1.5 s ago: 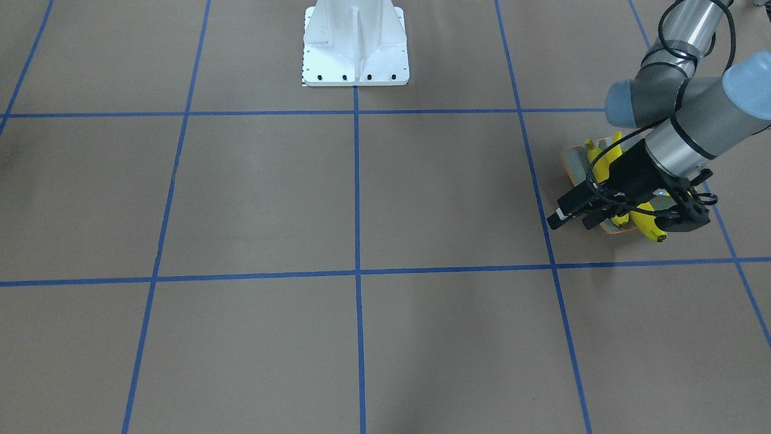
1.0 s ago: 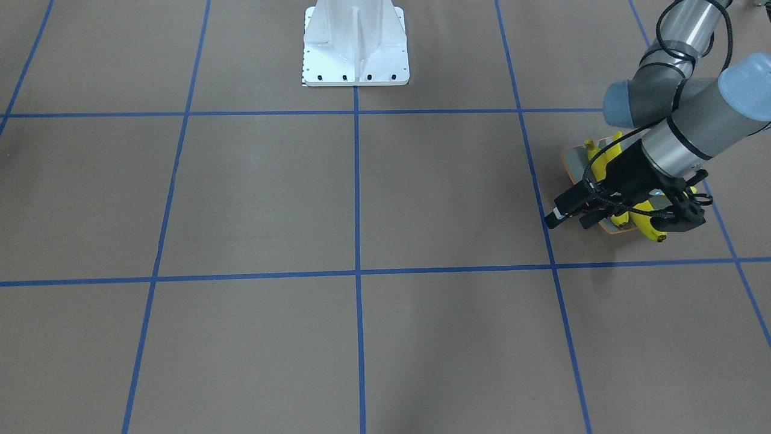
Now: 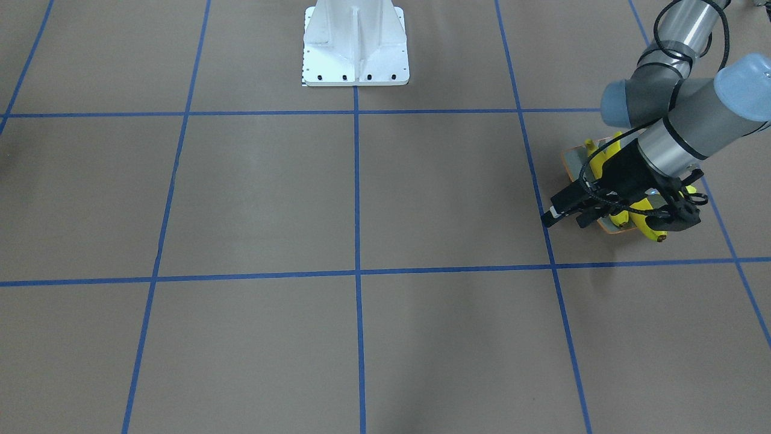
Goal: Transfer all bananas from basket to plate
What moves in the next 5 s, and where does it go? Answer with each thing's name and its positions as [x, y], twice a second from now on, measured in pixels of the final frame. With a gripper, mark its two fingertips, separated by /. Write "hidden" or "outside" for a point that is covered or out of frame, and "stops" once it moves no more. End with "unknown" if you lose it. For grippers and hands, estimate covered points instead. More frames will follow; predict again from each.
large yellow banana: hidden hidden hidden [8, 266] [99, 222] [200, 171] [295, 122] [326, 78] [325, 60] [321, 43] [321, 32]
robot's left gripper: [576, 225]/[543, 224] [576, 225]/[543, 224] [569, 226]/[535, 224] [556, 226]/[523, 224] [513, 216]/[477, 209] [480, 192]/[443, 182] [459, 163]/[430, 153] [424, 113]/[410, 105] [390, 62]/[388, 44] [374, 43]/[371, 23] [351, 21]/outside
robot's right gripper: outside outside outside outside [154, 273]/[131, 271] [265, 211]/[246, 215] [290, 167]/[276, 178] [317, 119]/[311, 136] [312, 88]/[311, 107] [304, 67]/[308, 89] [309, 59]/[313, 81]

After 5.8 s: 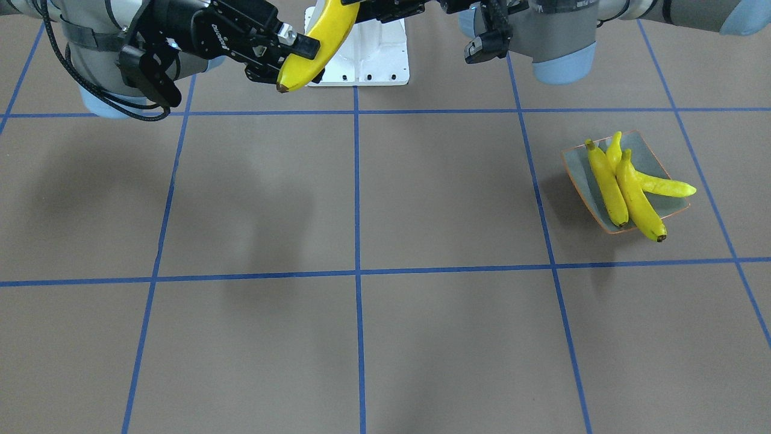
large yellow banana: [328, 28] [329, 27] [328, 31] [327, 37] [322, 46] [336, 64] [371, 92] [405, 119] [532, 156] [604, 172] [628, 172]
robot's left gripper: [343, 16]/outside [335, 13]/outside [329, 10]/outside [331, 13]/[327, 1] [334, 22]/[332, 12] [336, 27]/[334, 17] [359, 50]/[355, 35] [423, 112]/[413, 93] [566, 154]/[550, 135] [652, 174]/[633, 157] [675, 174]/[656, 158]
robot's right gripper: [319, 54]/[323, 75] [320, 51]/[324, 73] [321, 55]/[326, 77] [303, 38]/[316, 84] [263, 53]/[280, 100] [197, 101]/[213, 140] [88, 167]/[97, 194] outside outside outside outside

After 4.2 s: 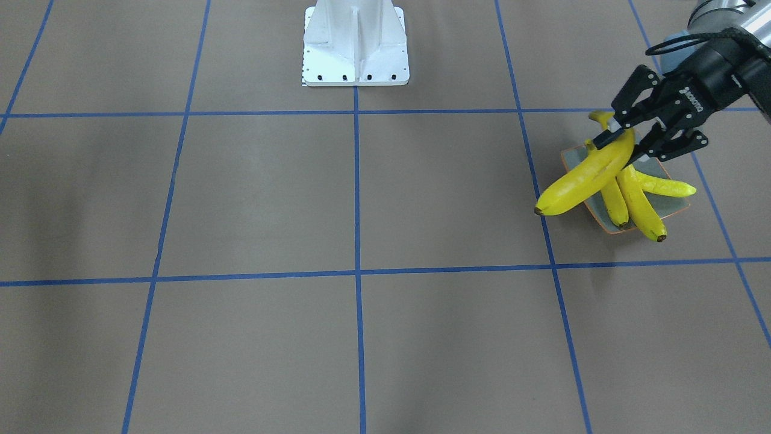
large yellow banana: [592, 172] [615, 172] [639, 172] [658, 171] [652, 173] [647, 174] [643, 176] [640, 177] [636, 179] [631, 181] [630, 182]
robot's left gripper: [617, 168]/[600, 150] [666, 173]/[647, 156] [679, 172]/[661, 156] [685, 168]/[667, 154] [678, 170]/[661, 157] [667, 170]/[651, 157] [665, 174]/[649, 161] [661, 173]/[646, 161] [661, 175]/[642, 159] [670, 177]/[639, 150] [662, 188]/[631, 161]

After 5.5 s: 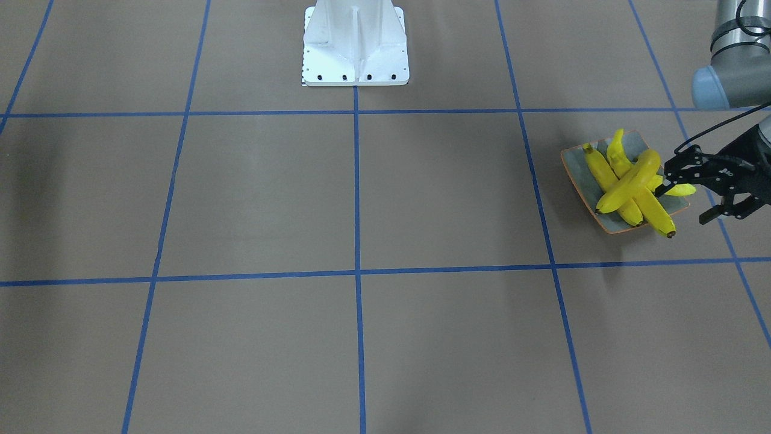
robot's left gripper: [696, 221]/[655, 195] outside/[731, 208] outside outside outside outside stops

